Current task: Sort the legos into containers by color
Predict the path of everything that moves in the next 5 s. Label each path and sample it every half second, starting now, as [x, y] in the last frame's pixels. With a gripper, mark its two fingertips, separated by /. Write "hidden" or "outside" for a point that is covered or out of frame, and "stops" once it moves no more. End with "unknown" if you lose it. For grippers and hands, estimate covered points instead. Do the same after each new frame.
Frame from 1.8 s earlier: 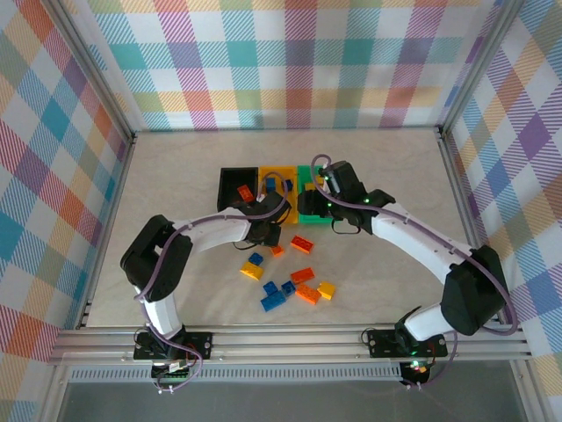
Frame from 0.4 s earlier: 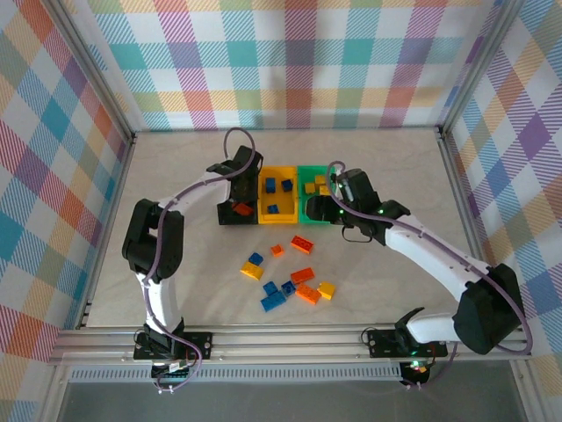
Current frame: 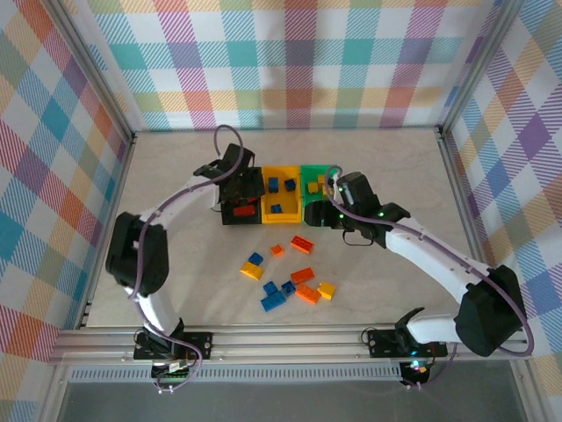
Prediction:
long orange brick: [301, 244] [301, 244] [299, 249] [280, 230] [260, 212] [240, 193] [239, 197] stops
robot's left gripper: [225, 192]/[255, 187] [217, 216]/[246, 208] [210, 235]/[238, 224] [209, 239]/[236, 229] [203, 248]/[230, 236] [200, 251]/[227, 239] [203, 250]/[231, 239] [207, 247]/[235, 237] [231, 249]/[257, 247] [247, 254]/[266, 258] [252, 258]/[264, 261]
robot's right gripper: [307, 214]/[328, 214] [293, 242]/[314, 237] [291, 251]/[307, 245] [294, 247]/[302, 243] [238, 191]/[246, 187] [227, 183]/[243, 178] [230, 181]/[247, 175] [265, 175]/[288, 164] [300, 244]/[323, 235] [300, 240]/[323, 233] [306, 236]/[329, 230]

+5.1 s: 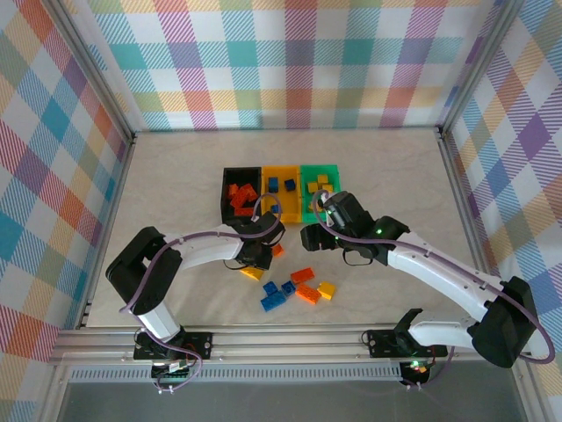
small yellow brick: [326, 289] [326, 289] [326, 289] [326, 289] [326, 289] [329, 288] [331, 288] [333, 288] [335, 288] hidden [319, 198]
robot's left gripper: [253, 258]/[263, 261] [274, 209]/[283, 210] [272, 194]/[289, 196] [268, 198]/[299, 199] [251, 231]/[282, 232] [249, 232]/[279, 233] [248, 232]/[279, 233] [248, 232]/[279, 232] [245, 235]/[276, 235] [238, 240]/[268, 240] [232, 244]/[263, 244]
robot's right gripper: [306, 236]/[330, 230] [309, 239]/[333, 235] [310, 244]/[336, 240] [314, 257]/[337, 253] [317, 292]/[339, 288] [320, 285]/[336, 282] [321, 284]/[339, 281] [324, 285]/[341, 282] [329, 286]/[340, 284] [321, 232]/[330, 231] [315, 191]/[324, 191]

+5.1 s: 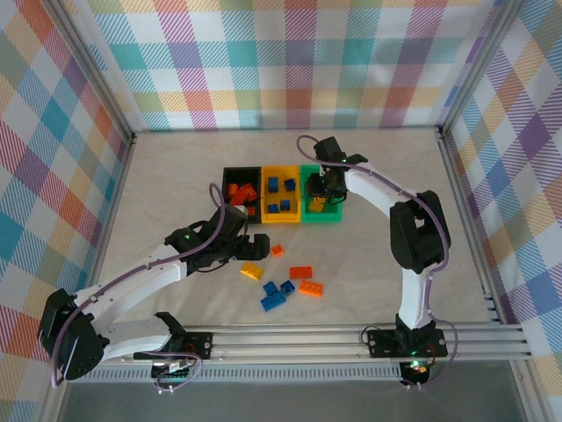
robot's left gripper: [232, 244]/[263, 244] [234, 245]/[263, 246] [239, 268]/[267, 271] [235, 273]/[264, 273] [239, 277]/[267, 277] [244, 272]/[265, 273] [245, 269]/[270, 273] [251, 265]/[269, 269] [259, 262]/[268, 264] [281, 222]/[290, 224] [309, 181]/[318, 182]
robot's right gripper: [312, 192]/[326, 192] [310, 199]/[329, 198] [315, 232]/[333, 230] [314, 237]/[333, 235] [314, 239]/[333, 237] [314, 238]/[333, 236] [315, 240]/[334, 238] [315, 242]/[334, 240] [315, 241]/[334, 239] [321, 239]/[341, 237] [323, 242]/[343, 240]

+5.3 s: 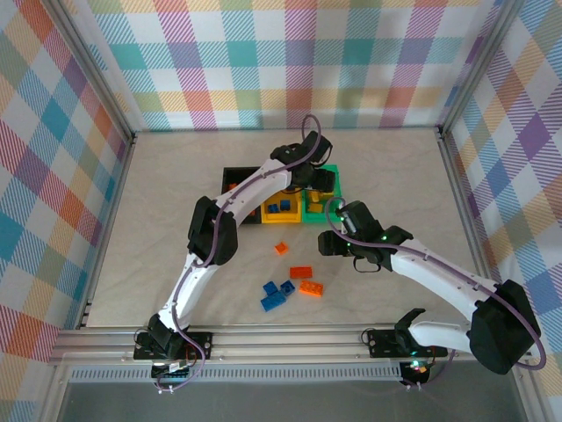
small orange brick: [281, 248] [281, 248] hidden hidden hidden hidden [231, 194] stops
robot's left gripper: [304, 182]/[326, 185] [283, 192]/[313, 193] [217, 233]/[248, 229] [197, 251]/[227, 241] [198, 252]/[227, 242] [203, 257]/[231, 246] [208, 260]/[236, 250] [220, 261]/[248, 254] [259, 291]/[283, 303] [261, 299]/[276, 311] [263, 295]/[271, 301]
robot's right gripper: [323, 243]/[344, 241] [314, 252]/[335, 249] [279, 256]/[299, 248] [274, 253]/[288, 246] [259, 234]/[269, 229] [235, 189]/[244, 185] [226, 174]/[243, 168] [246, 201]/[267, 191] [291, 234]/[316, 226] [298, 227]/[323, 222] [301, 225]/[326, 220]

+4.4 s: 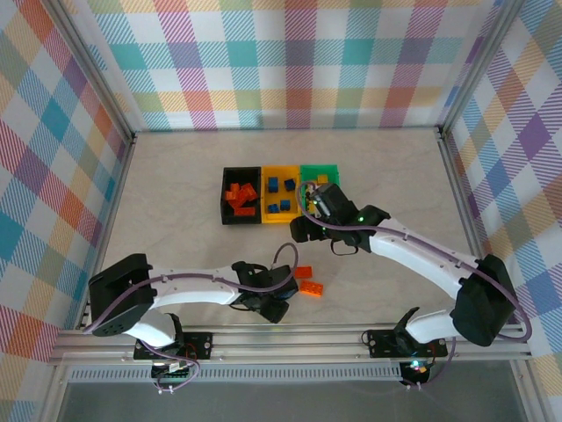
small blue brick: hidden hidden [290, 286] [290, 286] [290, 286] [290, 286] [290, 286] [290, 286] [282, 286] [277, 287] hidden
long orange brick: [311, 288] [311, 288] [311, 288] [311, 288] [311, 288] [311, 288] [311, 288] [308, 287] [294, 278] [282, 271] [282, 271]
robot's left gripper: [260, 297]/[278, 310] [263, 297]/[272, 304] [261, 273]/[270, 278] [270, 200]/[279, 200] [277, 188]/[285, 188] [272, 190]/[296, 187] [247, 210]/[274, 206] [221, 257]/[248, 252] [217, 260]/[245, 254] [237, 272]/[261, 271] [243, 281]/[265, 283]
robot's right gripper: [297, 228]/[322, 222] [301, 225]/[326, 220] [305, 227]/[330, 223] [313, 234]/[339, 231] [315, 238]/[340, 236] [311, 258]/[332, 252] [315, 300]/[330, 293] [312, 297]/[322, 292] [288, 275]/[297, 270] [288, 269]/[307, 260] [288, 276]/[305, 266]

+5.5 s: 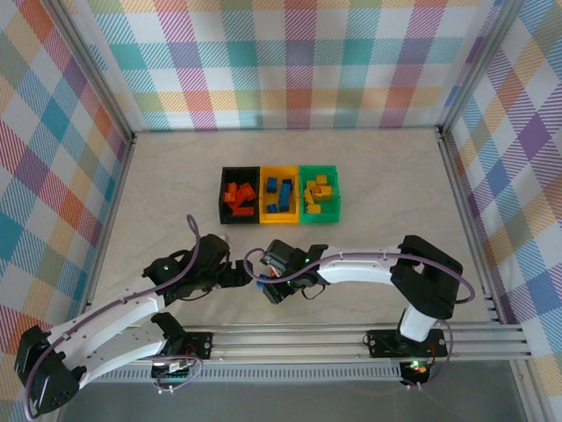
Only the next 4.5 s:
long orange brick: hidden hidden [298, 260] [298, 260] [298, 260] hidden hidden [307, 257] [307, 255] [292, 245]
robot's left gripper: [220, 274]/[248, 271] [217, 277]/[246, 274] [219, 275]/[248, 271] [223, 278]/[251, 275] [253, 262]/[280, 268] [281, 249]/[304, 262] [282, 253]/[304, 271] [293, 260]/[304, 270] [295, 260]/[302, 266] [289, 251]/[296, 256]
robot's right gripper: [271, 293]/[286, 281] [275, 290]/[283, 283] [280, 232]/[288, 228] [271, 200]/[286, 196] [288, 209]/[308, 205] [322, 220]/[343, 218] [330, 222]/[351, 221] stops

